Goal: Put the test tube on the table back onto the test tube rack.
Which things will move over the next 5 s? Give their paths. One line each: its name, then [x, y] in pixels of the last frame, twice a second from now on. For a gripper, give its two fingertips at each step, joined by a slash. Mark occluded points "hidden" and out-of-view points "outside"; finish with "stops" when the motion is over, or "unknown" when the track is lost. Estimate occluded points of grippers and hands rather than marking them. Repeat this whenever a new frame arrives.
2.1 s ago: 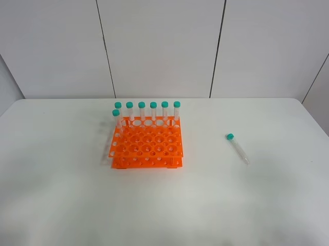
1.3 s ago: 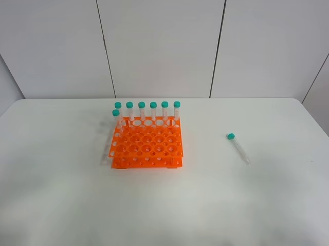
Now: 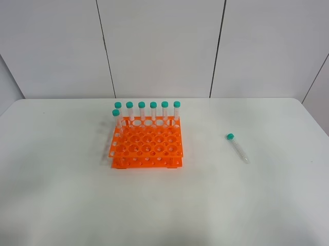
right gripper: outside [288, 87]/[310, 86] [257, 129]/[279, 130] [234, 147]/[252, 144] [232, 149]/[250, 146] [234, 157]/[253, 154] [237, 159]/[255, 155] [237, 158]/[255, 155] [237, 160]/[255, 157] [238, 159]/[253, 156] [241, 158]/[249, 156]

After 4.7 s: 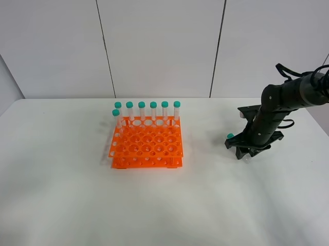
clear test tube with teal cap: [239, 149] [240, 148] [240, 148] [240, 132] [243, 104] [229, 63] [196, 44] [172, 52] [157, 63] [162, 75] [162, 89]
right gripper: [239, 158]/[252, 156] [242, 158]/[248, 156] [242, 158]/[248, 156] [242, 141]/[248, 140] [244, 115]/[250, 113] [230, 77]/[237, 75] [196, 58]/[202, 55] [171, 67]/[178, 63] [155, 79]/[163, 74] [160, 90]/[168, 84] [161, 106]/[169, 98]

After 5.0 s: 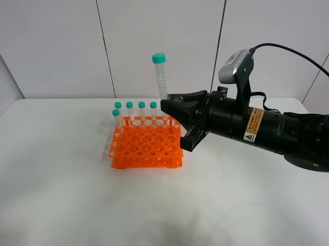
clear test tube with teal cap: [162, 89] [161, 95] [161, 95] [161, 95] stops
left gripper: outside outside outside outside outside outside [29, 116]/[25, 113] [81, 95]/[75, 94] [99, 81]/[94, 82] [123, 94]/[116, 92] [159, 83]/[149, 78]
right gripper: [161, 106]/[169, 98] [160, 111]/[168, 103] [160, 111]/[168, 104] [161, 112]/[168, 104] [161, 113]/[168, 105] stops

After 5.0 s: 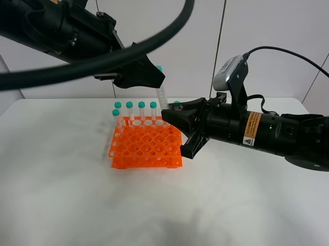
clear test tube with teal cap: [162, 97] [162, 97] [163, 97] [163, 97] [164, 96] [166, 94] [167, 92] stops
left gripper: [162, 81]/[151, 77] [177, 82]/[162, 65] [174, 81]/[163, 69] [171, 79]/[164, 72] [173, 78]/[165, 71] [175, 74]/[167, 68] [176, 72]/[168, 66] stops
right gripper: [162, 114]/[169, 107] [162, 115]/[169, 108] [162, 115]/[169, 108] [162, 116]/[170, 108] [162, 116]/[170, 108] [159, 121]/[171, 107] [164, 127]/[179, 110] [172, 131]/[188, 113] [193, 126]/[211, 112] [232, 122]/[240, 114] [267, 115]/[279, 109]

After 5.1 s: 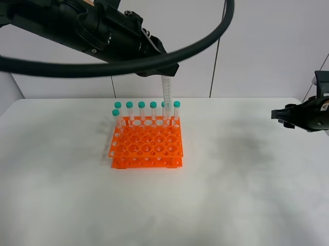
clear test tube with teal cap: [167, 91] [167, 91] [166, 91] [166, 91] [166, 92] [166, 92] [166, 93] [166, 95] [166, 95] [164, 93] [153, 78]
left gripper: [176, 71]/[168, 65] [176, 71]/[168, 65] [176, 71]/[168, 65] [176, 71]/[168, 65] [176, 72]/[168, 65] [176, 72]/[168, 66] [176, 74]/[168, 68] [176, 75]/[168, 69] [176, 75]/[168, 69] [175, 74]/[167, 67] [161, 62]/[154, 57]
right gripper: [272, 114]/[286, 108] [280, 111]/[294, 104] outside outside outside outside outside outside outside outside outside

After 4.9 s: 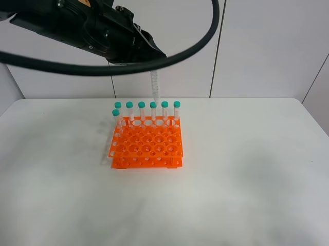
clear test tube with teal cap: [155, 77] [144, 83] [133, 88] [124, 95] [125, 103] [126, 111] [130, 115] [130, 114] [129, 111] [128, 115] [128, 118]
left gripper: [163, 60]/[156, 55] [150, 69]/[144, 64] [136, 77]/[132, 72] [125, 87]/[122, 82] [125, 96]/[123, 91] [127, 103]/[124, 99] [130, 108]/[128, 103] [130, 107]/[128, 102] [130, 103]/[127, 99] [128, 108]/[126, 103] [129, 111]/[126, 107]

